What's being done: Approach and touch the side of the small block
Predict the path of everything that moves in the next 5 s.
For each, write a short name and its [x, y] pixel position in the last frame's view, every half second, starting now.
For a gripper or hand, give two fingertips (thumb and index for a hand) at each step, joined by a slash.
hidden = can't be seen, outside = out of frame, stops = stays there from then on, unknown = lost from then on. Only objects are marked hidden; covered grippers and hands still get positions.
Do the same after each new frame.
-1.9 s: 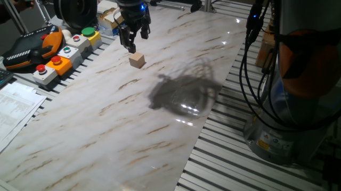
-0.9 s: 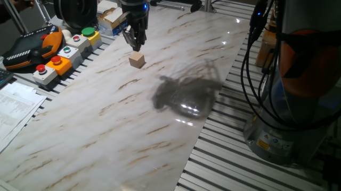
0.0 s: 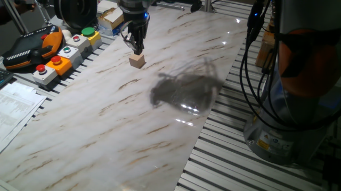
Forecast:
human hand: [31, 9]/[35, 6] [31, 10]/[35, 7] [32, 11]/[36, 8] [32, 12]/[36, 9] [32, 11]/[36, 8] [33, 12]/[37, 9] [34, 11]/[39, 7] [35, 11]/[40, 7] [33, 10]/[38, 6] [27, 6]/[31, 2] [25, 5]/[29, 2]

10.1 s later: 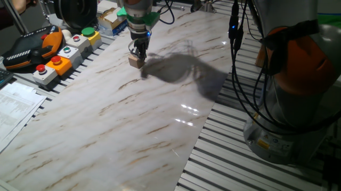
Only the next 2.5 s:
gripper: [141, 60]/[141, 60] [139, 58]/[139, 58] [141, 58]/[141, 58] [142, 55]/[142, 55] [140, 53]/[140, 53] [140, 53]/[140, 53]

